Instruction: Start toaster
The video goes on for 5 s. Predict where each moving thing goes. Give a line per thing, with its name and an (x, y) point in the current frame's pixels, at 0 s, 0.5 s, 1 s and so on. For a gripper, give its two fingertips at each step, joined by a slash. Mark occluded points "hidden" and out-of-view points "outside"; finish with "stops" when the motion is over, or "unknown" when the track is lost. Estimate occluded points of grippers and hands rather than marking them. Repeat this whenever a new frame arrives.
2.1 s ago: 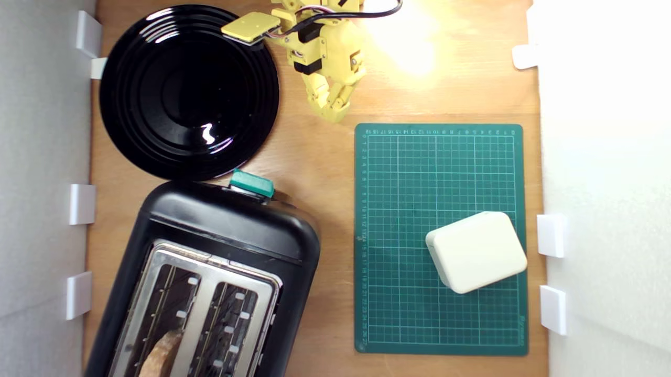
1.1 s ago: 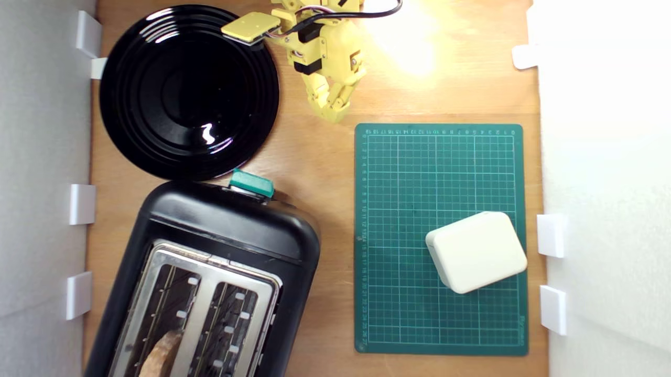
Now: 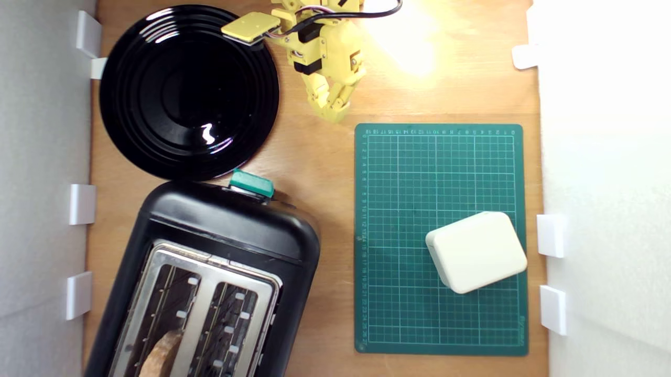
yellow gripper: (328, 118)/(335, 120) (328, 118)/(335, 120) (328, 118)/(335, 120) (328, 118)/(335, 120) (320, 120)/(327, 122) (303, 120)/(311, 122) (274, 127)/(281, 130) (263, 153)/(272, 155) (257, 179)/(265, 182) (253, 189)/(261, 191) (248, 192)/(256, 194)

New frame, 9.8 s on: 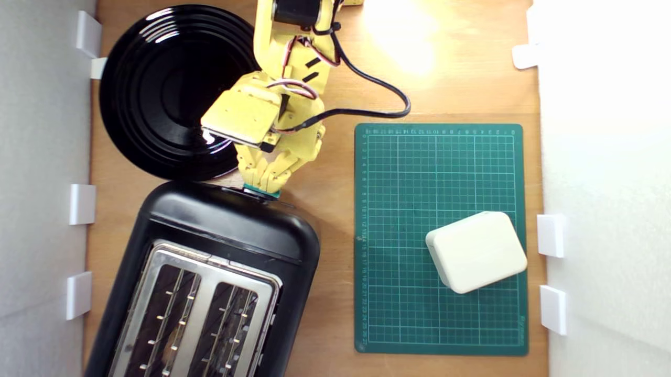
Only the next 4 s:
yellow gripper: (258, 188)/(266, 191) (267, 169)/(275, 171) (288, 144)/(297, 145) (303, 145)/(311, 146) (309, 138)/(316, 139) (308, 125)/(315, 127) stops

